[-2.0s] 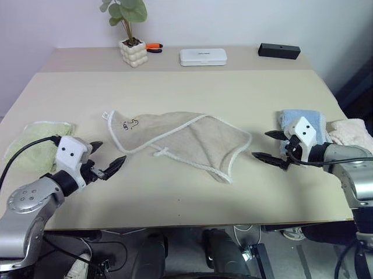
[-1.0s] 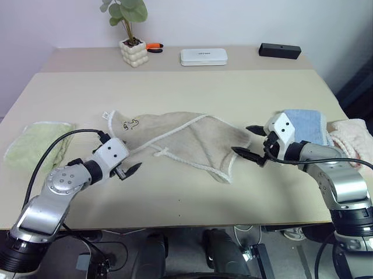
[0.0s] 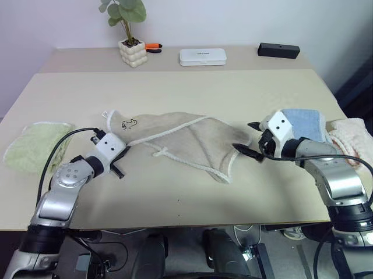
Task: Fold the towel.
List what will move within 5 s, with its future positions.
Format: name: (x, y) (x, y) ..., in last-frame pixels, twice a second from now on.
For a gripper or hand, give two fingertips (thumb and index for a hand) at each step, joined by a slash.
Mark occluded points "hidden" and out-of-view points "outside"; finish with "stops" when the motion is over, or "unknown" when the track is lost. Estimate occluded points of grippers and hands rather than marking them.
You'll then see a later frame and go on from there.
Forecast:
beige towel with white trim: (182, 140) (180, 143) (177, 125) (166, 67) (168, 127) (171, 142) (173, 141) (173, 141) (173, 141) (176, 141) (180, 141)
left gripper: (128, 145)/(131, 146) (118, 149)/(121, 151) (107, 123)/(110, 126) (67, 33)/(69, 36) (76, 130)/(77, 132) (97, 136)/(98, 139) (118, 134)/(122, 138) (143, 139)/(149, 146) (167, 143)/(176, 154) (181, 148)/(191, 161) (183, 149)/(193, 162)
right gripper: (247, 124)/(231, 144) (252, 123)/(234, 137) (249, 107)/(248, 110) (271, 32)/(270, 35) (262, 119)/(260, 123) (246, 124)/(244, 128) (240, 128)/(239, 132) (238, 141)/(238, 145) (235, 153)/(237, 158) (231, 149)/(232, 154) (226, 142)/(226, 146)

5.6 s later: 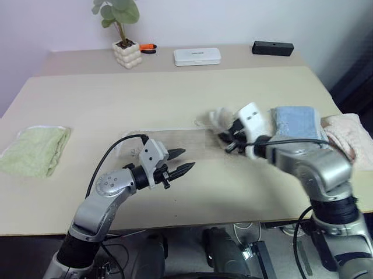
beige towel with white trim: (186, 141) (180, 141) (180, 141) (180, 141) (180, 141) (175, 140) (157, 137) (160, 136) (159, 139) stops
left gripper: (186, 150)/(195, 163) (184, 151)/(194, 164) (169, 148)/(181, 158) (150, 151)/(161, 156) (140, 148)/(143, 152) (127, 132)/(129, 136) (108, 121)/(110, 123) (160, 126)/(161, 129) (156, 131)/(157, 133) (135, 121)/(136, 123) (147, 141)/(147, 144)
right gripper: (220, 133)/(218, 136) (204, 140)/(200, 144) (215, 125)/(208, 135) (201, 134)/(199, 141) (194, 119)/(188, 145) (179, 130)/(174, 161) (183, 131)/(177, 162) (193, 126)/(185, 155) (197, 125)/(190, 143) (188, 129)/(187, 133) (179, 138)/(174, 143)
human hand: outside outside outside outside (346, 87)/(340, 88) (348, 84)/(342, 85) (352, 83)/(347, 83) (352, 82)/(348, 82) (352, 82)/(346, 82) (350, 82)/(345, 82) (349, 82)/(343, 82)

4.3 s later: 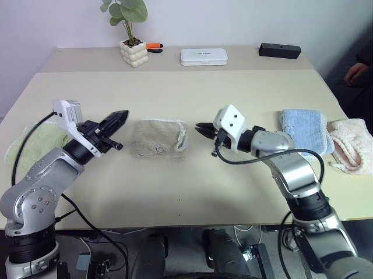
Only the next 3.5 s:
beige towel with white trim: (159, 139) (158, 140) (157, 140) (156, 141) (231, 113) (315, 101) (314, 118) (314, 125)
left gripper: (126, 110)/(128, 113) (147, 136)/(148, 138) (131, 142)/(133, 144) (128, 142)/(129, 145) (146, 139)/(147, 142) (170, 137)/(170, 139) (176, 140)/(177, 142) (177, 139)/(178, 142)
right gripper: (195, 124)/(195, 128) (178, 137)/(176, 140) (194, 132)/(179, 141) (170, 141)/(169, 147) (232, 112)/(233, 117) (319, 95)/(318, 99) (330, 119)/(328, 124) (350, 120)/(349, 127)
human hand: (351, 83)/(346, 83) (349, 82)/(344, 82) (347, 81)/(341, 81) (344, 80)/(339, 80) (343, 78)/(338, 78) (343, 76)/(337, 77) (344, 79)/(339, 79) (346, 83)/(340, 83)

